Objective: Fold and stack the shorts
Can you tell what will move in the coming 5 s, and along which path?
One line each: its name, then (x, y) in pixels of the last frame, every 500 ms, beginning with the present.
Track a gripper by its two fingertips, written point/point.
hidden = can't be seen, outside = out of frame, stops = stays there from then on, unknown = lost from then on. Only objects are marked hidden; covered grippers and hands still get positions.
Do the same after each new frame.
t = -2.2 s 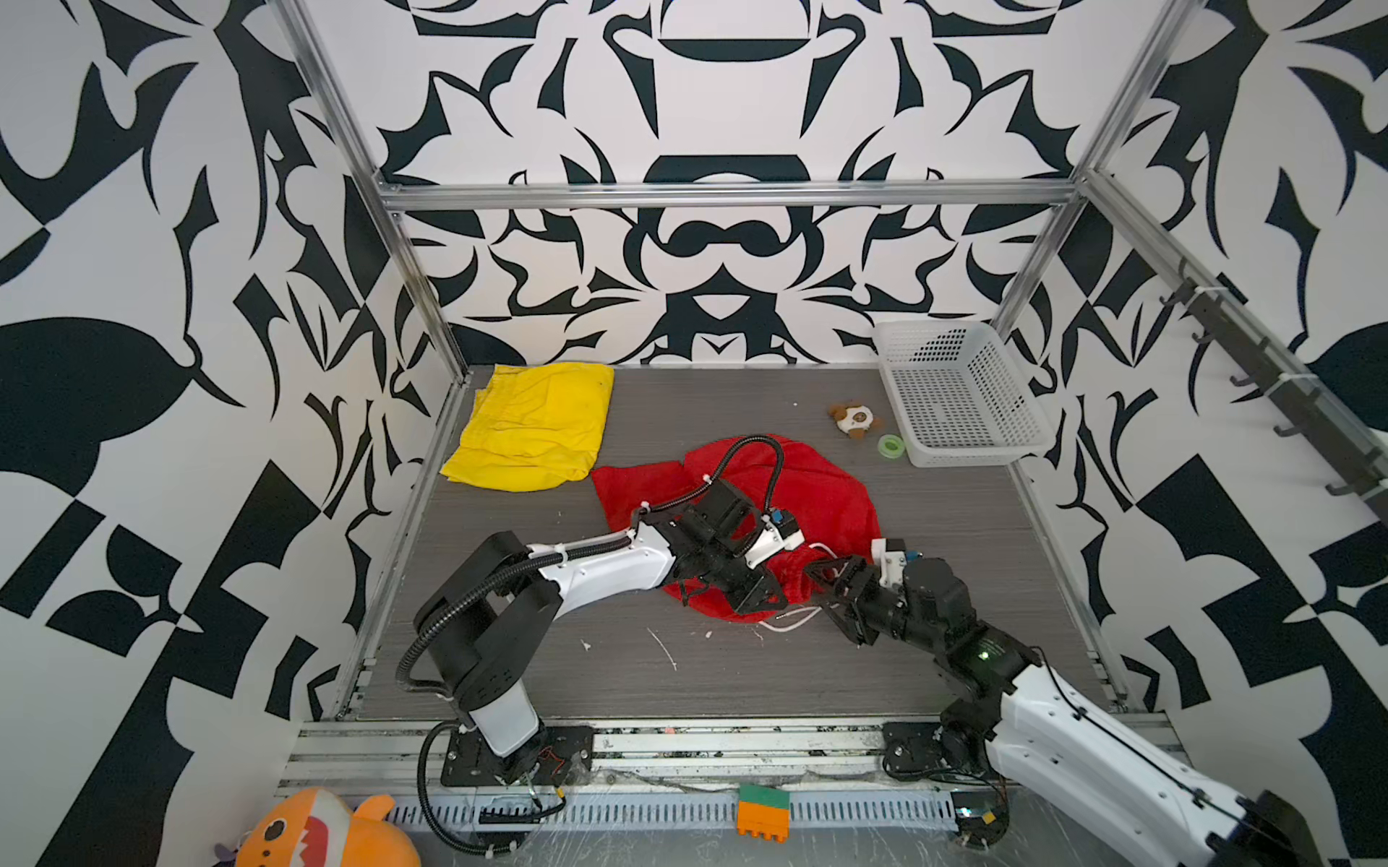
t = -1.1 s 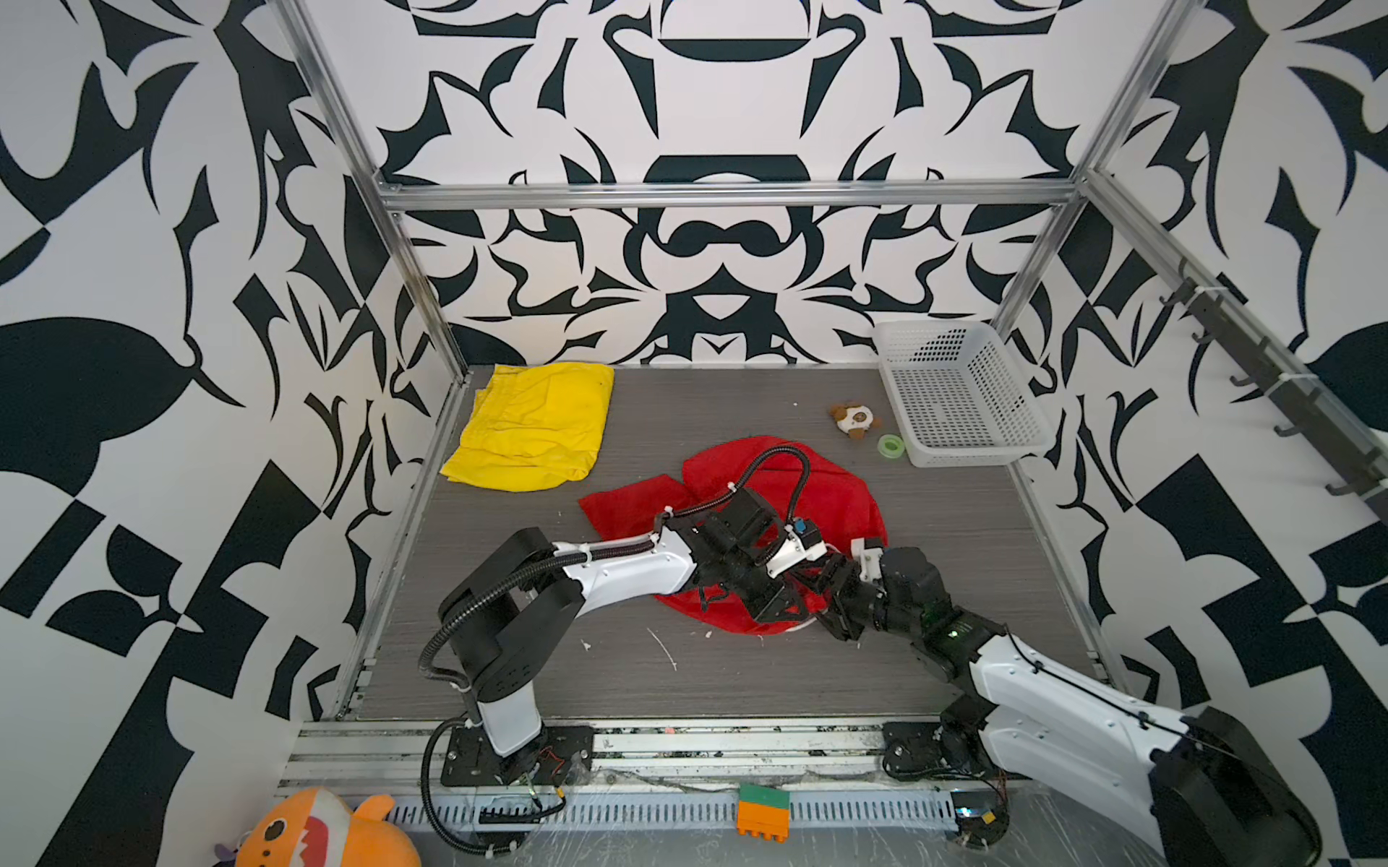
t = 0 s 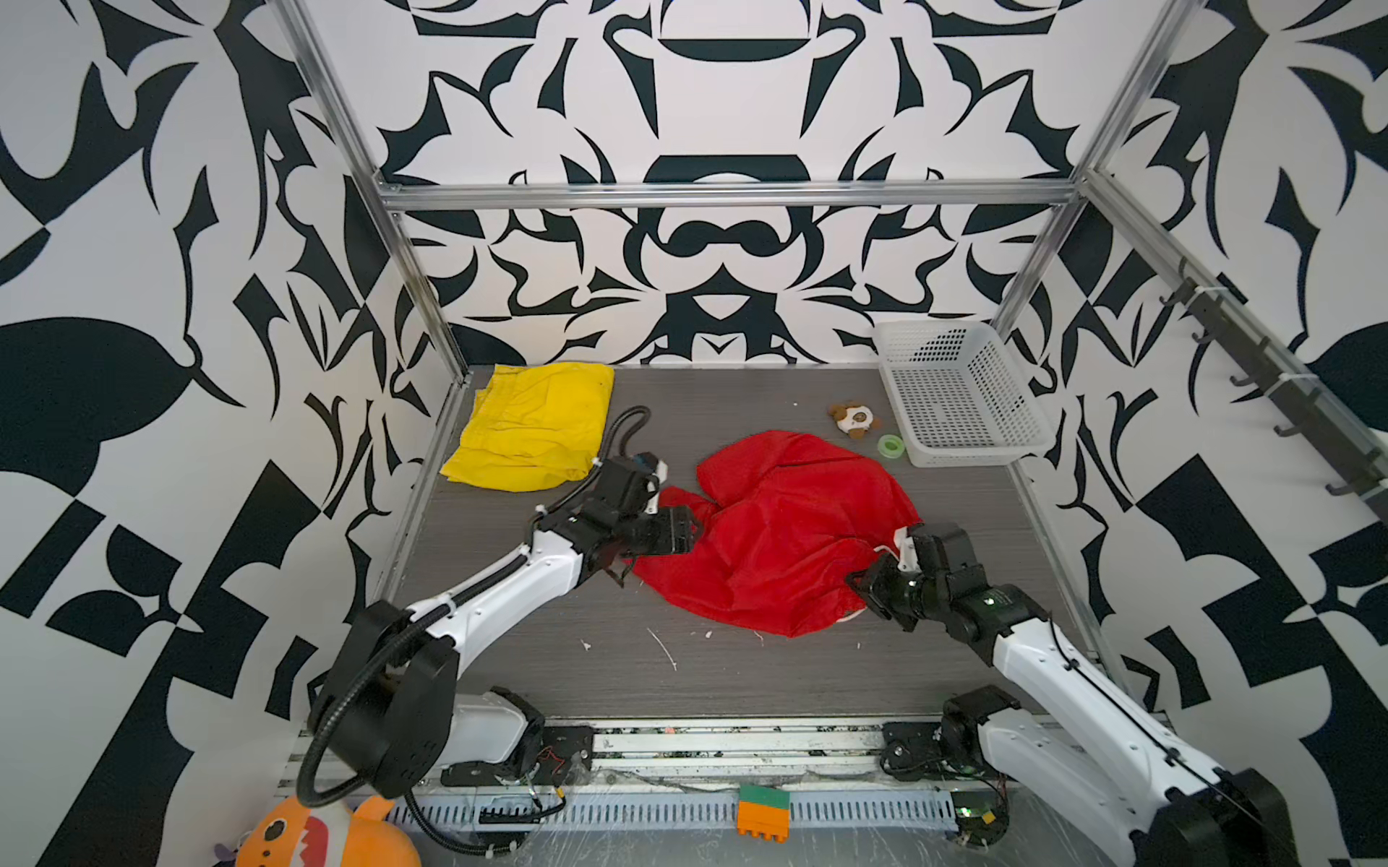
red shorts: (770, 533) (768, 533) (768, 533) (766, 529) (755, 506) (745, 481) (735, 455) (693, 428) (660, 431) (703, 506) (716, 538)
robot's left gripper: (668, 533)/(703, 530) (583, 562)/(607, 536) (590, 552)/(611, 528) (605, 531)/(610, 526) (558, 462)/(558, 461) (452, 422)/(453, 422) (445, 390)/(446, 389) (467, 278)/(468, 278) (497, 454)/(498, 454) (532, 555)/(533, 553) (540, 582)/(567, 555)
robot's right gripper: (846, 585)/(847, 586) (846, 588)/(846, 589) (845, 586)/(846, 587) (844, 584)/(844, 584) (855, 496)/(856, 496) (881, 413)/(882, 413) (843, 359)/(844, 360) (802, 248)/(802, 248) (800, 428)/(800, 428) (831, 558)/(832, 558) (853, 537)/(878, 545)

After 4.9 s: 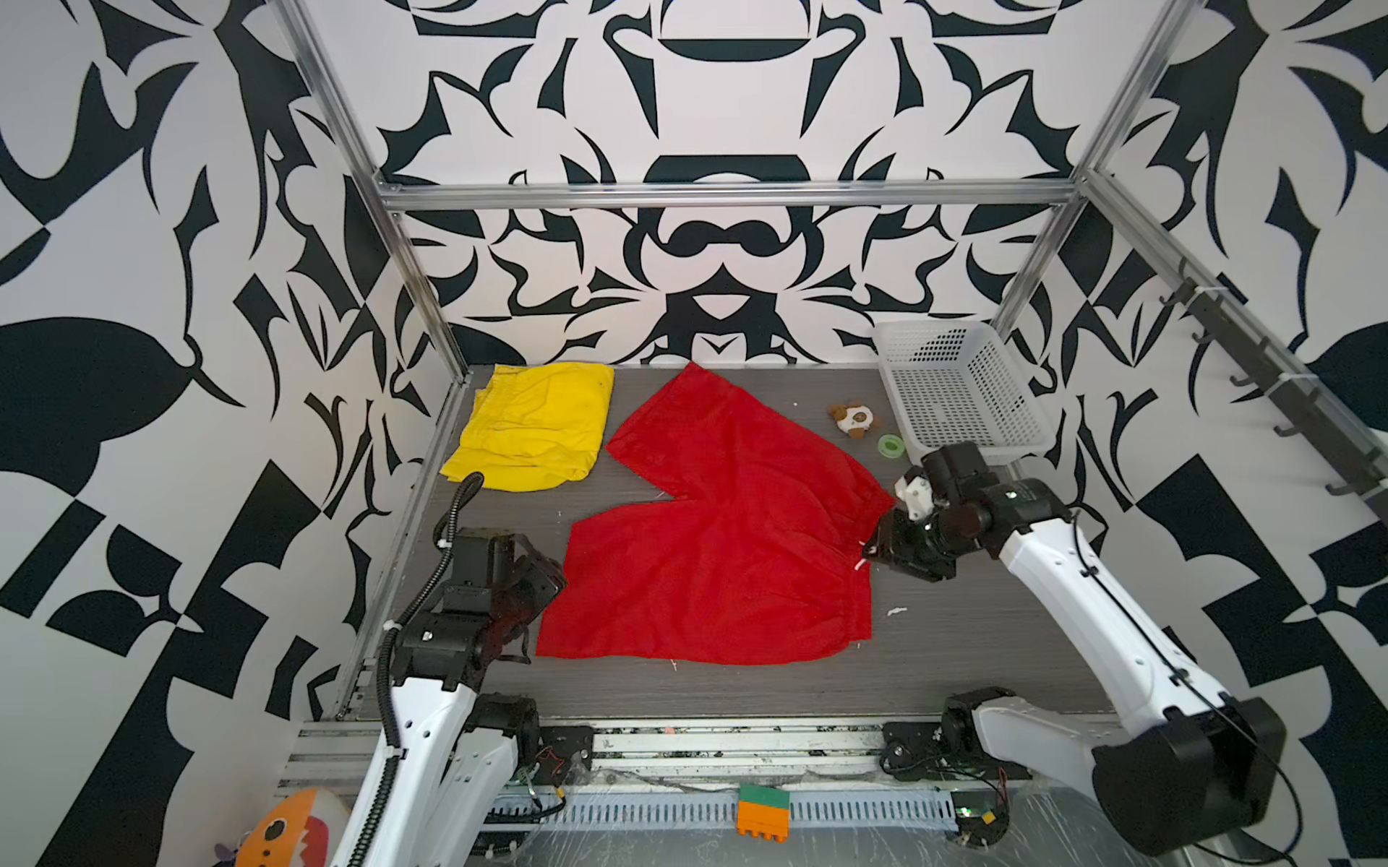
robot's left gripper: (531, 595)/(558, 567) (575, 578)/(599, 553) (576, 557)/(602, 533) (592, 547)/(616, 526) (614, 527)/(618, 524) (575, 512)/(598, 501) (584, 556)/(606, 540) (588, 550)/(616, 523) (627, 520)/(631, 515) (581, 490)/(600, 480) (602, 539)/(625, 521)
robot's right gripper: (862, 554)/(888, 565) (782, 587)/(803, 593) (849, 588)/(870, 600) (779, 569)/(800, 572) (772, 577)/(792, 582) (770, 577)/(792, 582) (722, 559)/(744, 559) (700, 585)/(726, 581) (688, 571)/(713, 569) (682, 565)/(707, 564) (697, 550)/(723, 548)

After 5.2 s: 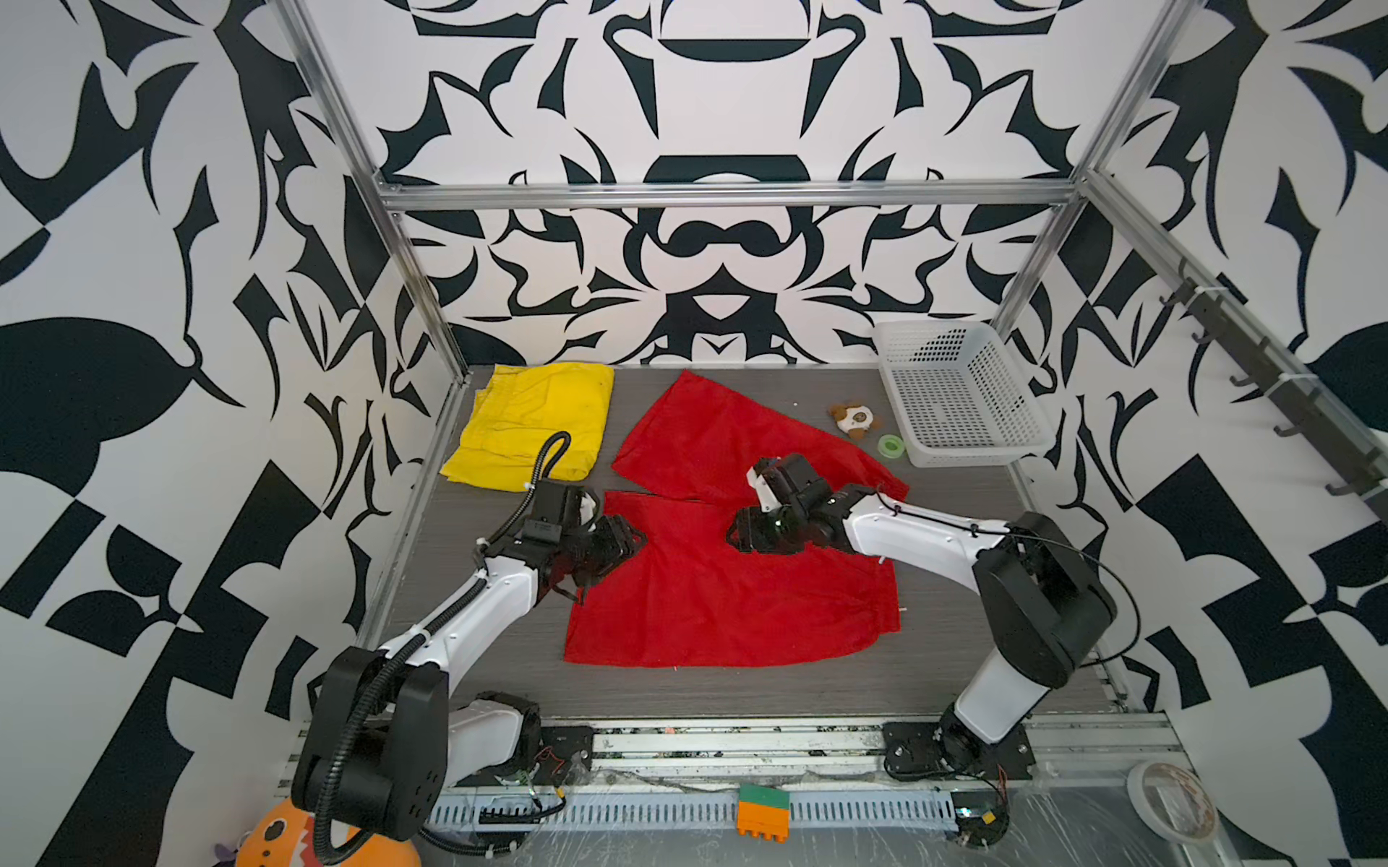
red shorts: (731, 533) (729, 532) (726, 529) (726, 529) (726, 530) (724, 530) (722, 528) (715, 519) stops
robot's left gripper: (623, 557)/(646, 539) (618, 586)/(640, 563) (602, 568)/(623, 544) (667, 500)/(690, 483) (651, 509)/(673, 491) (602, 511)/(628, 488) (631, 525)/(659, 505) (618, 509)/(644, 487) (596, 491)/(626, 468) (716, 530)/(746, 542) (838, 568)/(852, 604)
robot's right gripper: (725, 539)/(750, 540) (765, 535)/(790, 542) (752, 517)/(777, 521) (732, 499)/(756, 503) (747, 506)/(771, 510) (735, 497)/(760, 500) (779, 490)/(803, 495) (803, 524)/(827, 533) (803, 494)/(827, 502) (875, 552)/(893, 572) (891, 545)/(902, 569)

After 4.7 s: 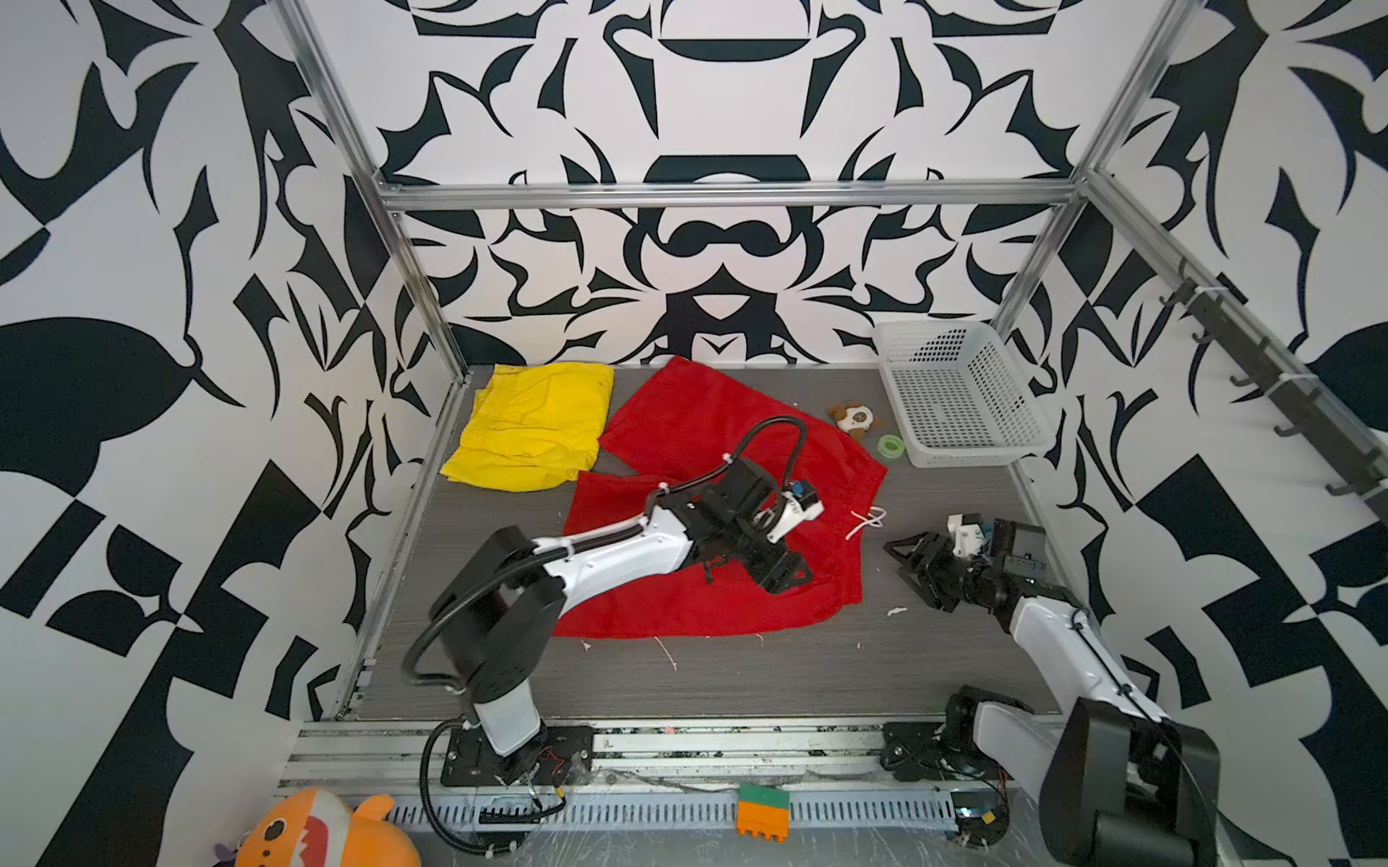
red shorts: (709, 512) (709, 512) (710, 512) (711, 512) (712, 512) (714, 516) (716, 518) (718, 520) (720, 520) (722, 522) (728, 534)
robot's left gripper: (787, 551)/(810, 579) (834, 585)/(845, 623) (831, 587)/(835, 599) (831, 590)/(835, 601) (825, 580)/(837, 605) (752, 534)/(783, 551) (603, 584)/(642, 564) (546, 647)/(567, 611) (552, 652)/(566, 619) (556, 635)/(557, 632) (534, 627)/(535, 626)
robot's right gripper: (886, 546)/(898, 569) (889, 550)/(900, 574) (881, 564)/(893, 592) (844, 564)/(855, 592) (832, 570)/(837, 585) (836, 584)/(839, 590) (843, 585)/(846, 590) (844, 590)/(847, 595) (845, 592)/(848, 597) (846, 593)/(849, 598) (851, 631)/(854, 635)

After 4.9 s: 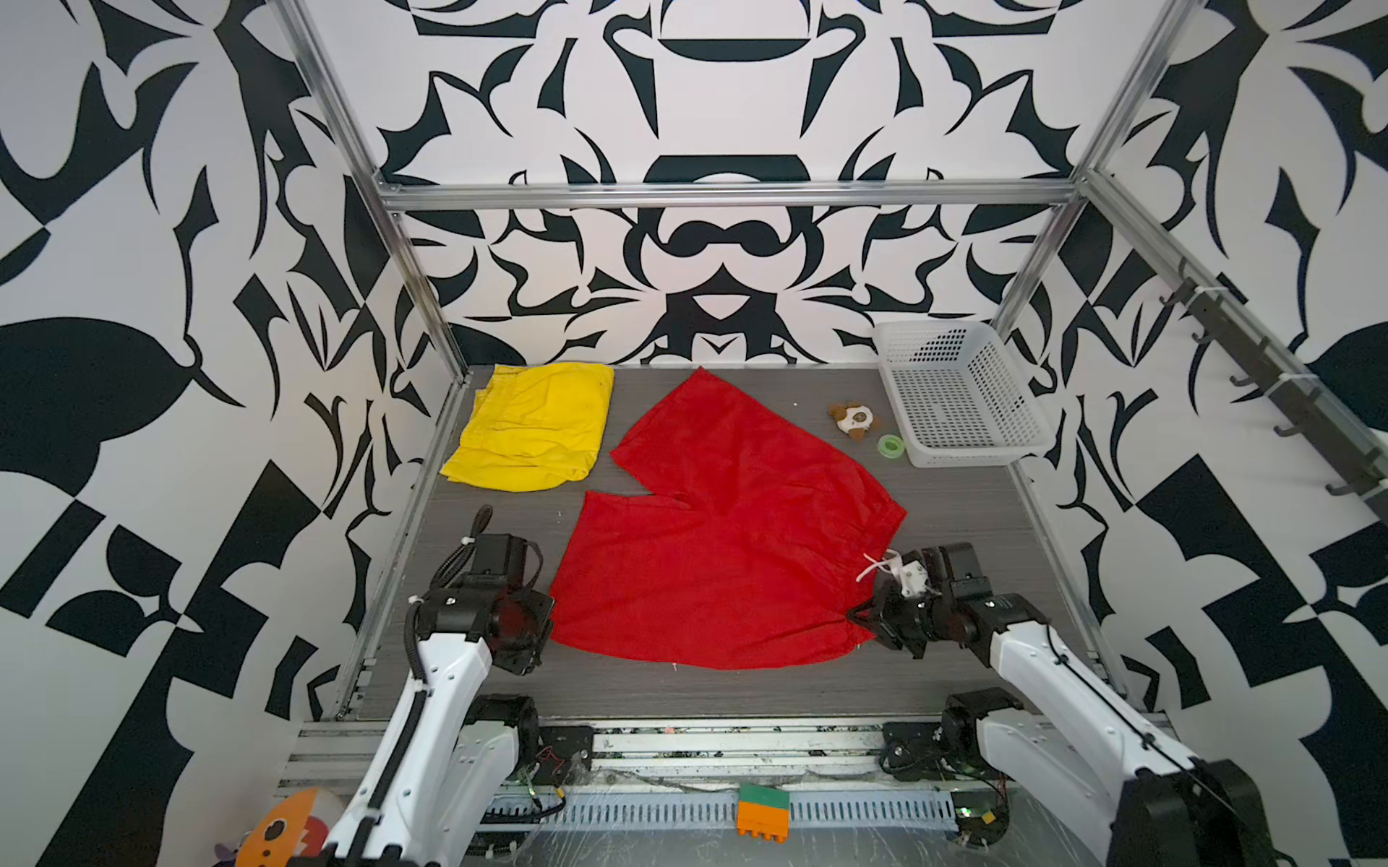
red shorts: (726, 535) (734, 526) (735, 514) (741, 506) (742, 498) (743, 493) (747, 489) (751, 488) (755, 490) (761, 496) (761, 503)
robot's left gripper: (542, 635)/(542, 634) (517, 568)/(518, 567) (558, 448)/(559, 447) (597, 382)/(598, 382) (612, 357)/(613, 357) (633, 356)/(634, 356) (646, 340)/(647, 340) (657, 340)/(658, 340) (671, 345)/(672, 345) (694, 359)/(697, 359) (688, 365)/(710, 364)
robot's right gripper: (848, 618)/(851, 622) (861, 639)/(863, 641) (857, 619)/(858, 620) (849, 613)/(850, 614) (852, 605)/(853, 605) (854, 602)/(855, 603) (856, 598)/(857, 599) (857, 593)/(858, 594) (860, 586)/(860, 587) (869, 575)/(871, 580) (883, 551)/(890, 576)

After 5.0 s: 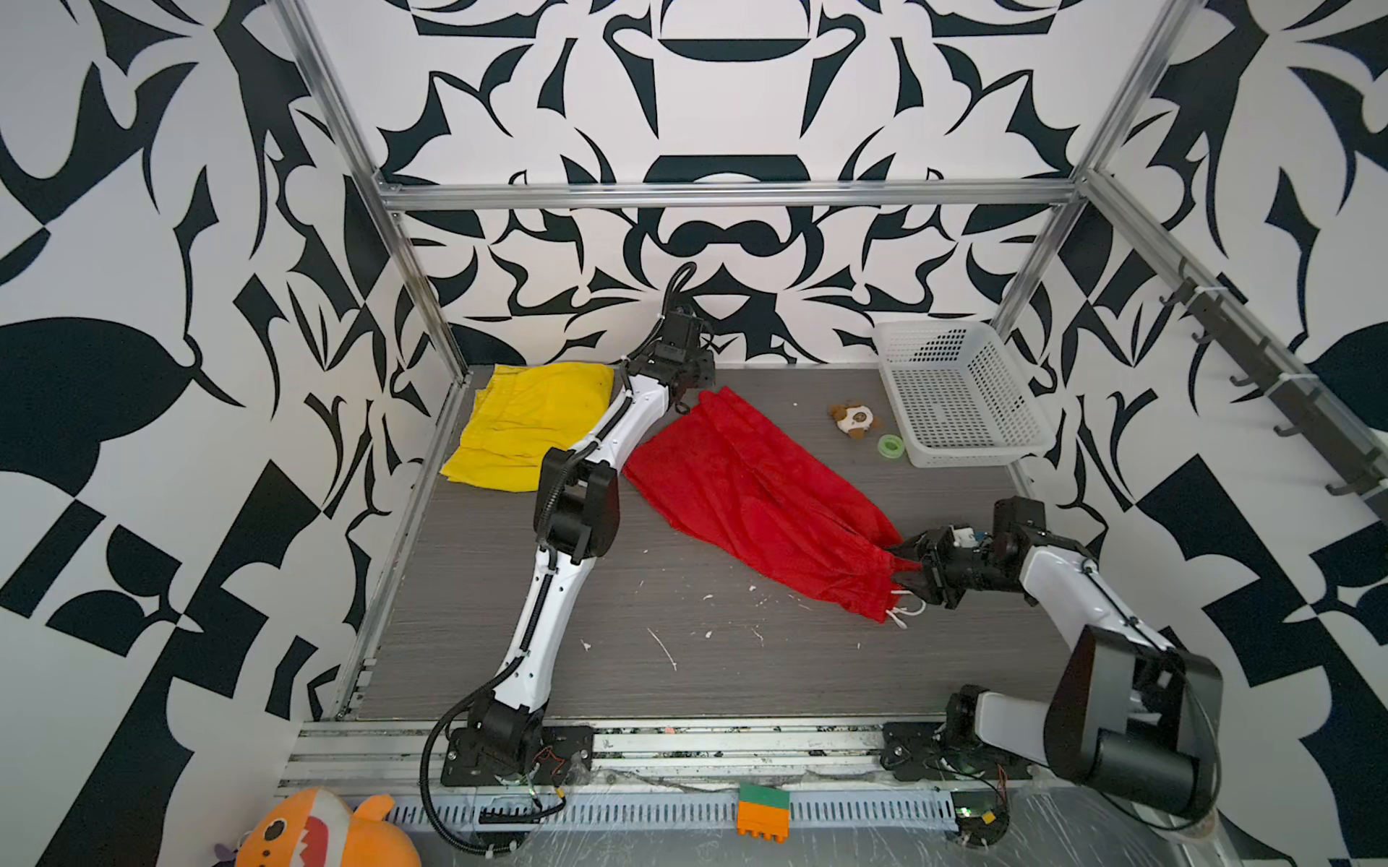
red shorts: (761, 503) (763, 503) (759, 511) (755, 521) (751, 532) (747, 544) (742, 546) (740, 546) (729, 543) stops
robot's left gripper: (688, 365)/(710, 364) (679, 412)/(703, 408) (668, 478)/(690, 473) (639, 555)/(662, 545) (625, 578)/(648, 567) (622, 580)/(644, 569) (620, 565)/(645, 553) (616, 596)/(640, 582) (601, 590)/(625, 574) (603, 530)/(638, 519) (762, 520)/(793, 549)
robot's right gripper: (883, 551)/(890, 576) (922, 518)/(939, 543) (836, 526)/(858, 542) (838, 552)/(861, 566) (695, 523)/(718, 524) (683, 476)/(703, 480) (744, 465)/(764, 470) (824, 552)/(843, 564) (831, 533)/(848, 547) (841, 503)/(860, 517) (907, 528)/(918, 551)

